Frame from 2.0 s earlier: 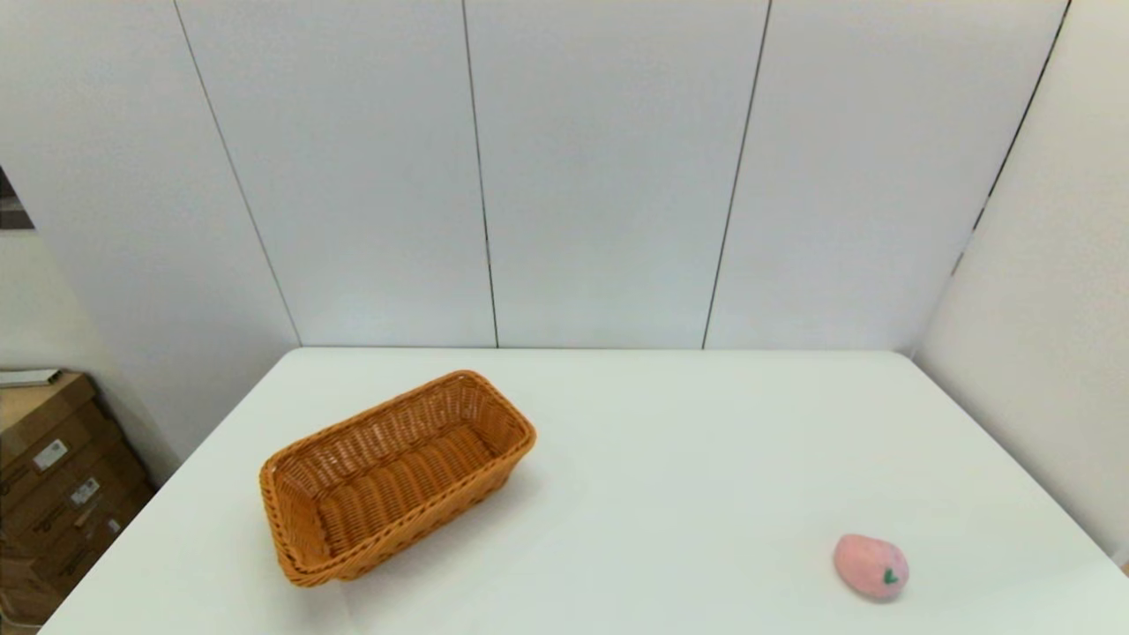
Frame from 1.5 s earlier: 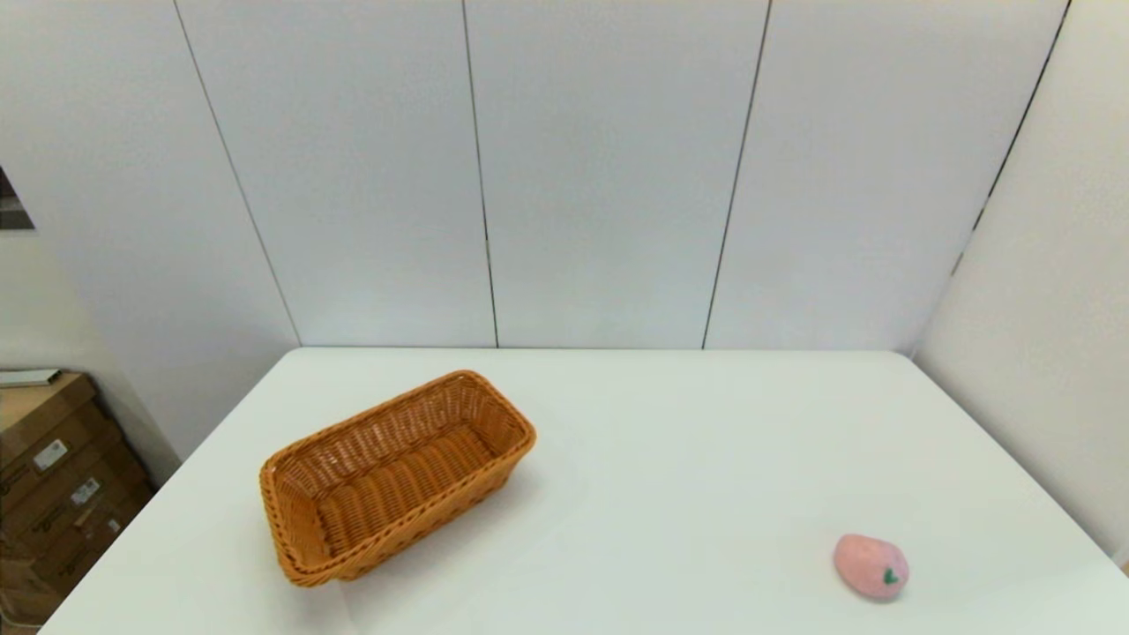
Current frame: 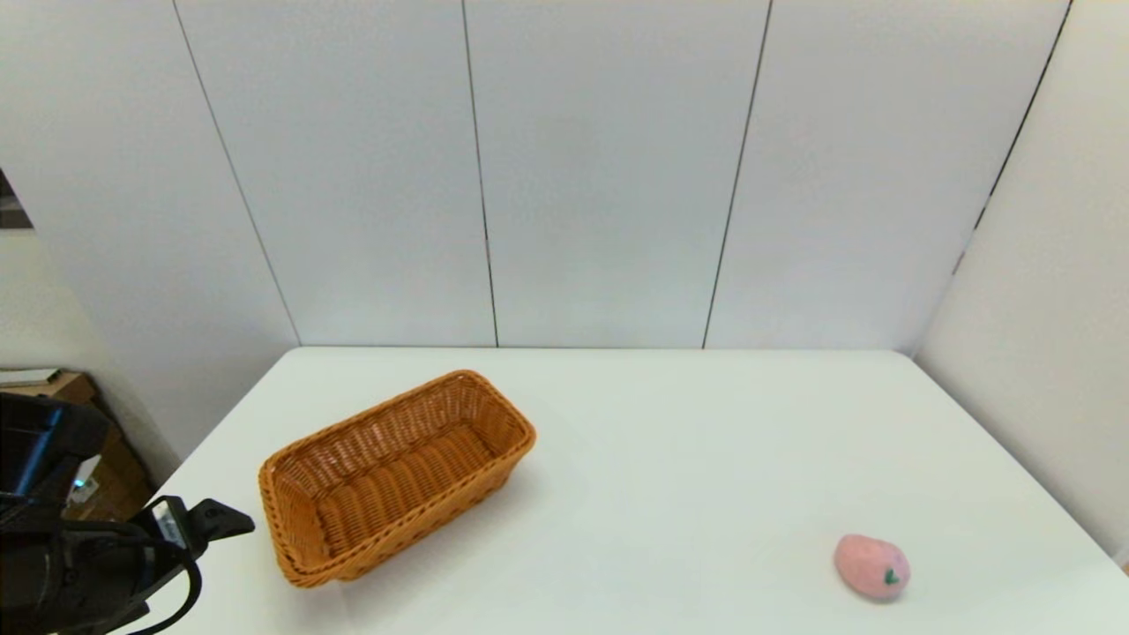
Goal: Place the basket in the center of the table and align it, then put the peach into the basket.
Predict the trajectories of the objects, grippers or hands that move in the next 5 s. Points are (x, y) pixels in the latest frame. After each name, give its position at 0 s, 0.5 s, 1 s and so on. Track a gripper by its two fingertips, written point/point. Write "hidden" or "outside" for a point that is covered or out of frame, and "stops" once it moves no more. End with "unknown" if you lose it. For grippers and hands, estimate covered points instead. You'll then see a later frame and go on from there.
brown wicker basket: (397, 478) (397, 479) (397, 480) (395, 478) (400, 483) (469, 467) (537, 450) (586, 450) (597, 483) (609, 515) (615, 533)
robot's left gripper: (129, 609)/(236, 526) (211, 595)/(302, 518) (254, 571)/(333, 505) (276, 562)/(325, 521) (292, 537)/(310, 522) (332, 488)/(349, 475) (404, 425)/(421, 413) (477, 455)/(491, 442) (494, 490)/(508, 477) (493, 513)/(507, 500) (491, 518)/(505, 504)

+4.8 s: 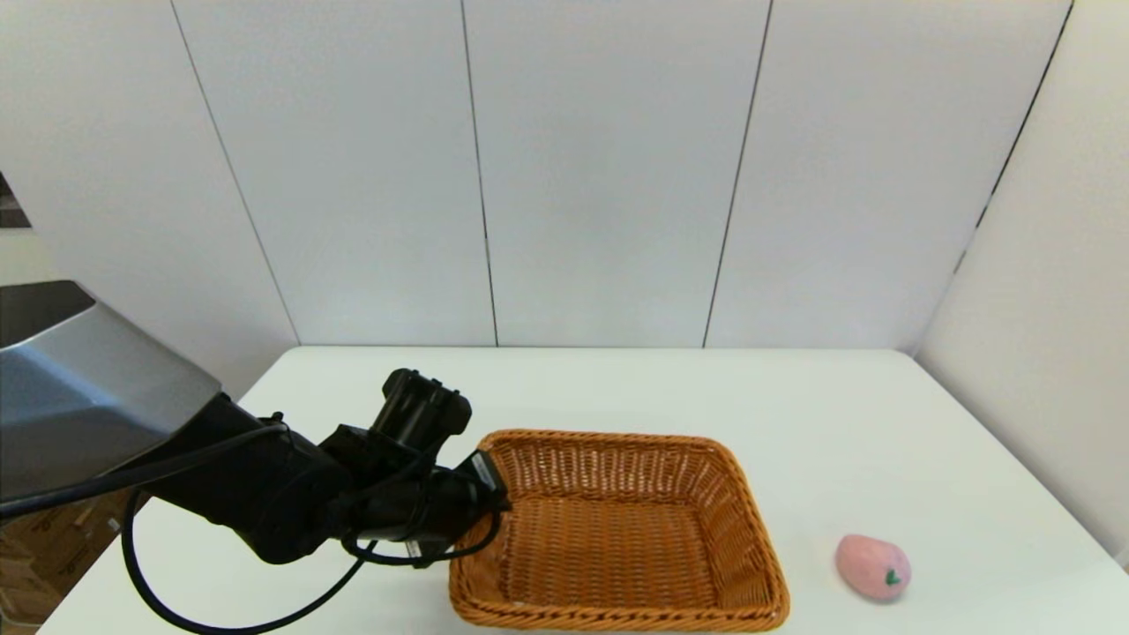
robot's left gripper: (493, 517)/(507, 504) (490, 517)/(504, 504) (488, 521)/(505, 505) (472, 537)/(517, 495) (438, 493)/(491, 441) (359, 393)/(421, 337) (99, 339)/(165, 288) outside outside outside outside

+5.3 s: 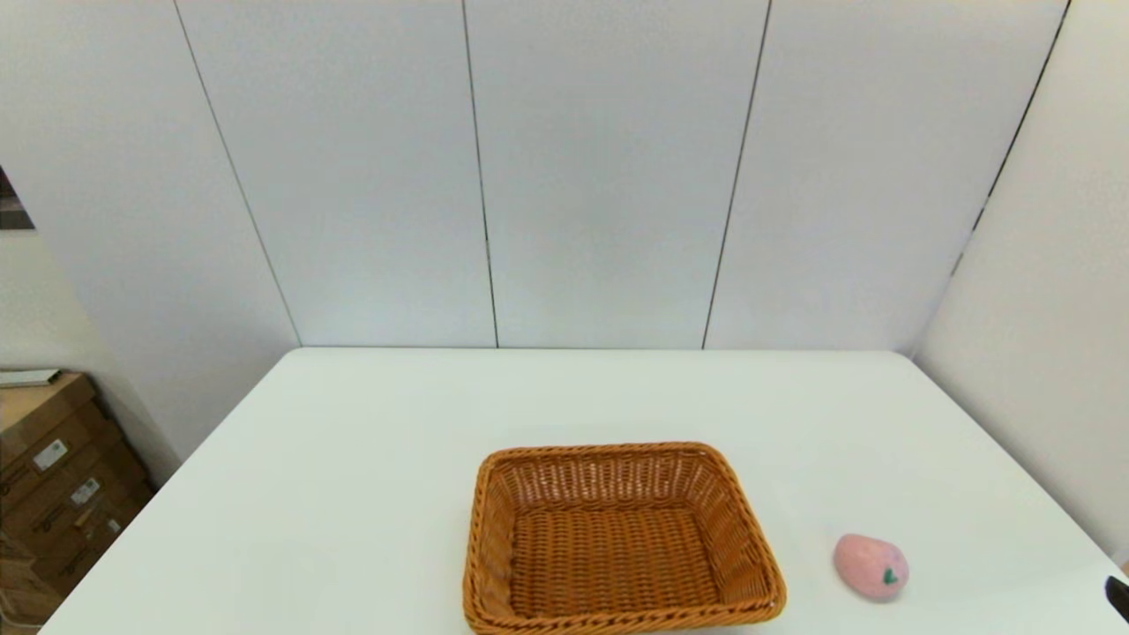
pink peach: (871, 566) (871, 566) (871, 566) (870, 564) (865, 555) (822, 493) (726, 456) (662, 493) (640, 534) stops
robot's right gripper: (1106, 590)/outside (957, 595)/(1058, 572) (872, 587)/(955, 569) (853, 589)/(912, 575) (873, 565)/(876, 564) (841, 490)/(844, 489) (714, 463)/(717, 461) (651, 502)/(681, 481) (684, 451)/(746, 427) (824, 376)/(919, 357) (1014, 498)/outside

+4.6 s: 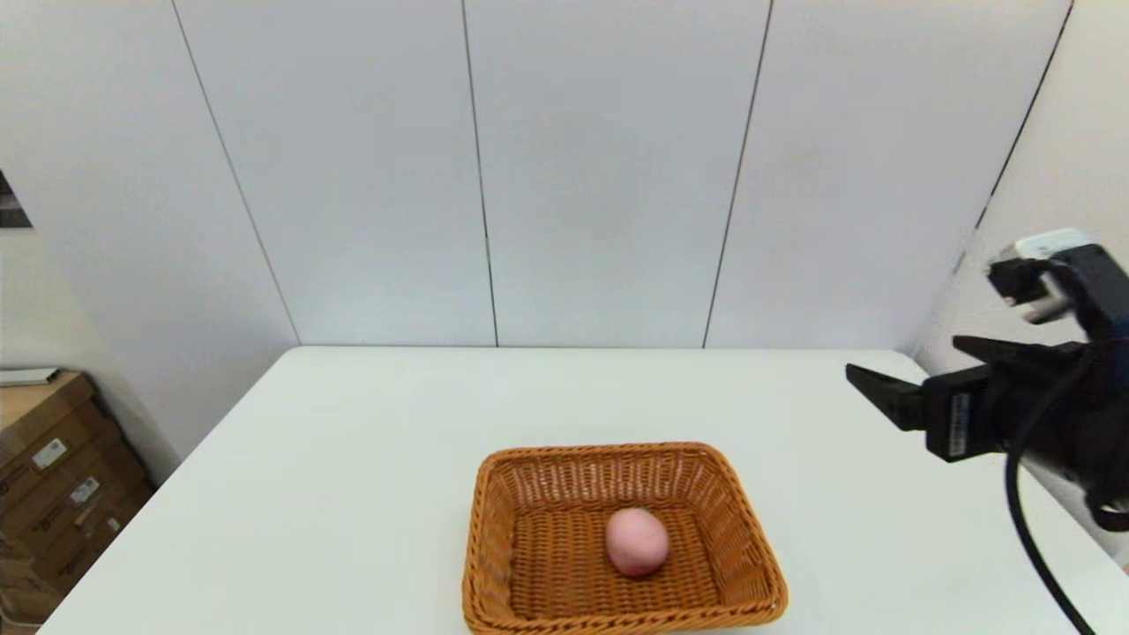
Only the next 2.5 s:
robot's right gripper: (854, 374)/(957, 348) (1059, 533)/outside outside outside outside outside

